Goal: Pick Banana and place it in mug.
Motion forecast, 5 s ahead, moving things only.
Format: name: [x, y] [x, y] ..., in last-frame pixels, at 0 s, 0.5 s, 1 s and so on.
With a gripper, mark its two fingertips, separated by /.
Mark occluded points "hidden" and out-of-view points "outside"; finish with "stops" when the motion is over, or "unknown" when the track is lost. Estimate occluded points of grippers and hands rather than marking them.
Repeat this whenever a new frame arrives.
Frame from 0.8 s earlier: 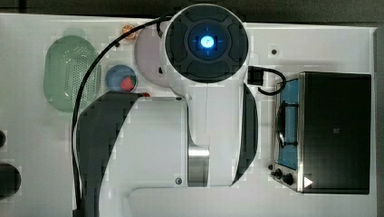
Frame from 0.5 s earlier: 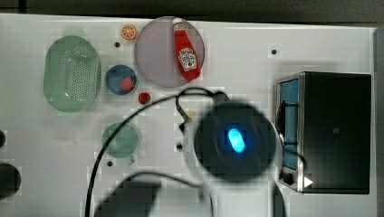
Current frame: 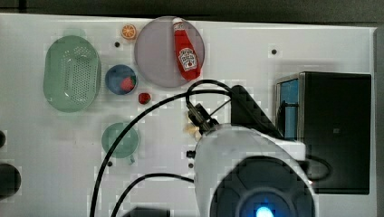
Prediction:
peeled toy banana: [194, 127] hidden hidden hidden hidden hidden [201, 123] [182, 126] [162, 129] [142, 132] [115, 140]
gripper: [231, 154]/[204, 119] [217, 137]/[191, 120] [214, 140]/[189, 135] [216, 129]/[191, 126] [214, 135]/[193, 133] [213, 129]/[203, 128] [214, 137]/[203, 135] [230, 130]/[213, 127] [217, 136]/[199, 132] [145, 144]/[130, 139] [99, 145]/[85, 140]

